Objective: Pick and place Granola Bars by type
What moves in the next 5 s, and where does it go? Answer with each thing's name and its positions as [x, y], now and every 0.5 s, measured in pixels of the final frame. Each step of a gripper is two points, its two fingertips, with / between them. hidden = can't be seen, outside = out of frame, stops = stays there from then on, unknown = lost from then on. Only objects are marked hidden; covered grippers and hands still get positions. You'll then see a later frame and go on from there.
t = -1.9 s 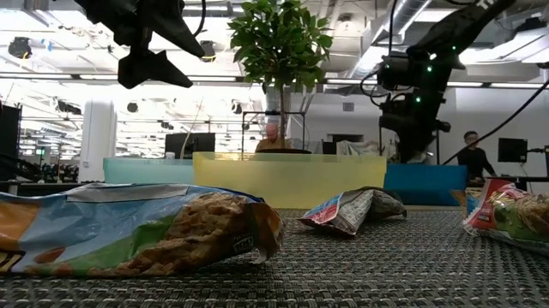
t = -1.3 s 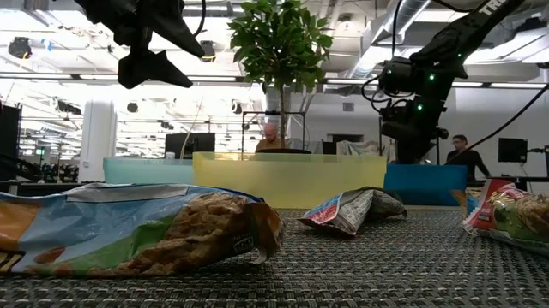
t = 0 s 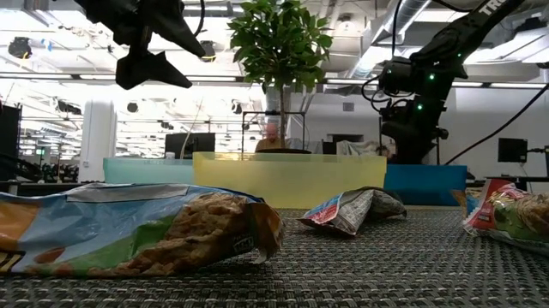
robot's left gripper: [191, 84]/[202, 57] [205, 60]/[205, 34] [183, 31]/outside [140, 43]/[113, 10] [124, 35]/[90, 2] [113, 51]/[74, 21] stops
robot's right gripper: [400, 171]/[406, 170] [395, 170]/[400, 170] [371, 149]/[376, 150] [359, 125]/[364, 128] [338, 92]/[343, 96] [326, 52]/[330, 60] [340, 12]/[338, 26] outside [433, 12]/[406, 28] [393, 104]/[352, 100] [468, 125]/[440, 133]

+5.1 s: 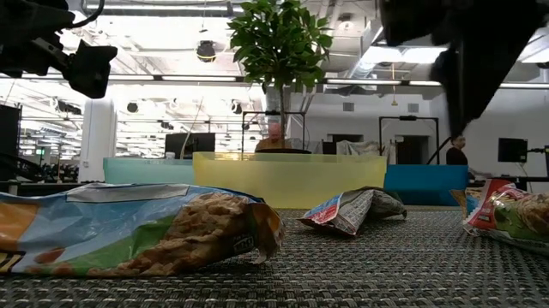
blue and orange granola bar: [502, 204] [502, 204] [502, 204] [502, 204] [502, 204] [502, 204] [502, 204] [502, 194] [481, 146] [407, 84] [365, 50]
robot's right gripper: [475, 119]/[461, 133] [528, 112]/outside outside outside outside outside outside outside [470, 148]/[471, 149] [389, 80]/[390, 81] [352, 40]/[353, 40]

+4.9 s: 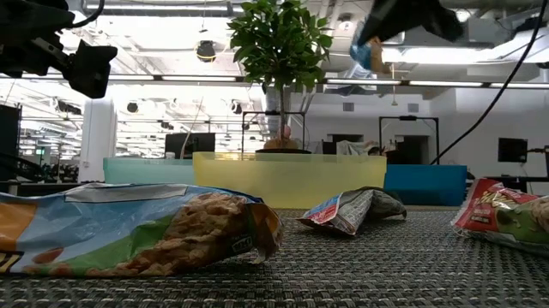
blue and orange granola bar: [369, 51] [352, 45] [329, 50] [295, 60] [270, 73] [276, 102] [278, 134] hidden hidden hidden hidden
robot's right gripper: [359, 48]/[360, 48] [345, 36]/[345, 37] [321, 43]/[321, 44] [271, 66]/[272, 67] [265, 63]/[266, 64] [279, 99]/[280, 100] [274, 138]/[275, 138] [277, 151]/[279, 152] [275, 150]/[285, 156] [278, 135]/[287, 141] [336, 92]/[343, 100]

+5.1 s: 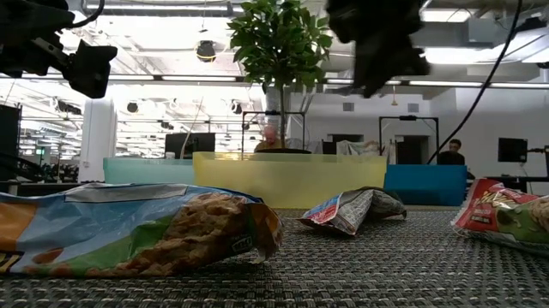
robot's right gripper: [358, 90]/[365, 98] [466, 74]/[477, 84] outside outside outside outside outside outside outside outside outside

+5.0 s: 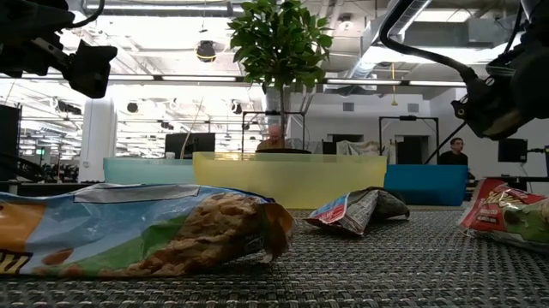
white and yellow granola bar: hidden [540, 189] [491, 133] [428, 69] [365, 5] [341, 12] [317, 20] [318, 34] [322, 57] [320, 110] [319, 117]
robot's right gripper: outside outside [507, 109]/[517, 117] [387, 21]/[395, 32] outside outside [309, 12]/[314, 20] [309, 29]/[314, 35] [317, 68]/[323, 73] [311, 112]/[317, 116] [311, 113]/[318, 117]

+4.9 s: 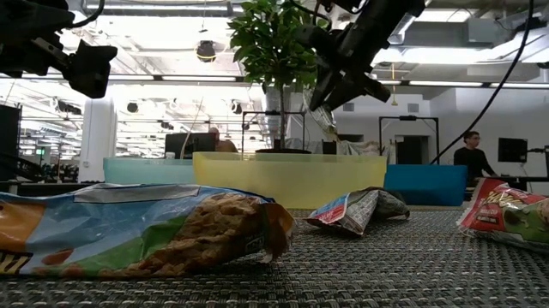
white and yellow granola bar: [321, 112] [310, 136] hidden hidden hidden hidden hidden hidden hidden hidden hidden
robot's left gripper: [114, 52]/[75, 24] [114, 53]/[75, 24] [115, 60]/[76, 33] stops
robot's right gripper: [311, 111]/[318, 115] [306, 133]/[314, 138] [302, 159]/[312, 164] [282, 147]/[296, 156] [247, 102]/[258, 117] [247, 98]/[258, 113] [240, 84]/[252, 101] [230, 44]/[241, 68] outside outside outside

